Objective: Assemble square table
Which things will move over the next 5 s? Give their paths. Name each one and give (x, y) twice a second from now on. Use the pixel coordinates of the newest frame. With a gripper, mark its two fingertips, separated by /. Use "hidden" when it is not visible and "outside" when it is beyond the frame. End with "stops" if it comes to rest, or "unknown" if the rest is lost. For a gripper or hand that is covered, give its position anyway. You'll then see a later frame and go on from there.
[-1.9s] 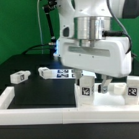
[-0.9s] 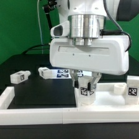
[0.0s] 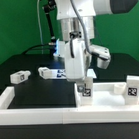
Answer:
gripper: (83, 87)/(82, 91) (85, 87)/(81, 90) (89, 81)/(98, 89) (79, 85)/(98, 91) (83, 87)/(96, 91) (86, 87)/(92, 91) (90, 88)/(88, 91) (93, 88)/(86, 91) (98, 85)/(92, 91) (91, 83)/(99, 89) (83, 84)/(103, 88)

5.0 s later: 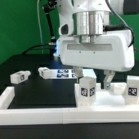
white tagged table leg: (132, 91) (132, 91) (132, 91) (131, 91) (130, 91) stops
gripper: (83, 84)/(103, 88) (85, 85)/(92, 88) (86, 85)/(89, 88) (89, 85)/(85, 88) (90, 83)/(83, 88) (107, 66)/(100, 70) (107, 67)/(101, 71) (98, 69)/(94, 72) (97, 69)/(94, 73) (94, 73)/(98, 77) (92, 74)/(96, 78)

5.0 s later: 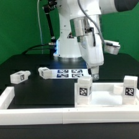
white square tabletop: (103, 98) (103, 98) (103, 98) (104, 99) (104, 99) (97, 93) (90, 91) (84, 88) (81, 86) (76, 84) (72, 86)
white tagged table leg: (85, 91) (85, 91) (85, 91) (86, 92) (86, 92) (85, 87) (91, 84) (96, 81) (101, 78) (100, 75) (97, 74)
white tagged table leg: (130, 91) (130, 91) (130, 91) (131, 91) (131, 91) (125, 84) (117, 79) (108, 74) (96, 70) (83, 68) (68, 68)
gripper: (92, 74)/(96, 78) (93, 83)/(96, 90) (95, 84)/(97, 89) (96, 86)/(96, 87) (96, 86)/(96, 87) (83, 82)/(83, 83) (72, 82)/(73, 83) (60, 84)/(62, 84) (58, 84)/(60, 84) (53, 84)/(54, 84) (61, 91)/(62, 91)

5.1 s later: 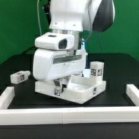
white square tabletop: (71, 86) (66, 86) (66, 88) (81, 91) (97, 94) (105, 97) (105, 98) stops
white tagged table leg: (97, 74) (84, 72) (80, 73) (94, 74) (109, 76) (118, 77) (119, 78) stops
white tagged table leg: (65, 68) (51, 72) (46, 73) (60, 75) (73, 77) (81, 78) (83, 79) stops
gripper: (59, 91)/(60, 91) (69, 93)/(69, 92) (71, 93)/(71, 93) (104, 97)/(104, 97) (109, 100)/(108, 99) (113, 103)/(113, 102) (115, 105)/(115, 105) (117, 108)/(112, 102) (117, 109)/(111, 102) (111, 100)/(106, 94) (88, 74)/(90, 72)

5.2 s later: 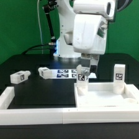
gripper: (86, 74)/(92, 72) (69, 66)/(85, 65) (58, 64)/(76, 62) (58, 61)/(75, 58) (44, 61)/(60, 57) (44, 66)/(60, 63) (40, 67)/(57, 65) (41, 71)/(57, 68) (40, 72)/(55, 70) (39, 74)/(54, 71) (40, 74)/(51, 72)

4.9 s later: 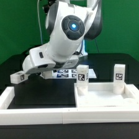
white tagged table leg: (45, 73) (45, 73) (49, 66) (58, 50) (57, 50) (86, 35) (92, 35) (114, 42) (134, 49) (123, 60) (125, 69)
gripper: (38, 74)/(53, 71) (42, 73)/(49, 72) (43, 73)/(49, 72) (55, 50)/(63, 49) (55, 48)/(63, 46) (87, 26)/(96, 26) (87, 27)/(97, 27) (120, 32)/(130, 32) (131, 37)/outside (116, 48)/(127, 48) (117, 61)/(128, 61)

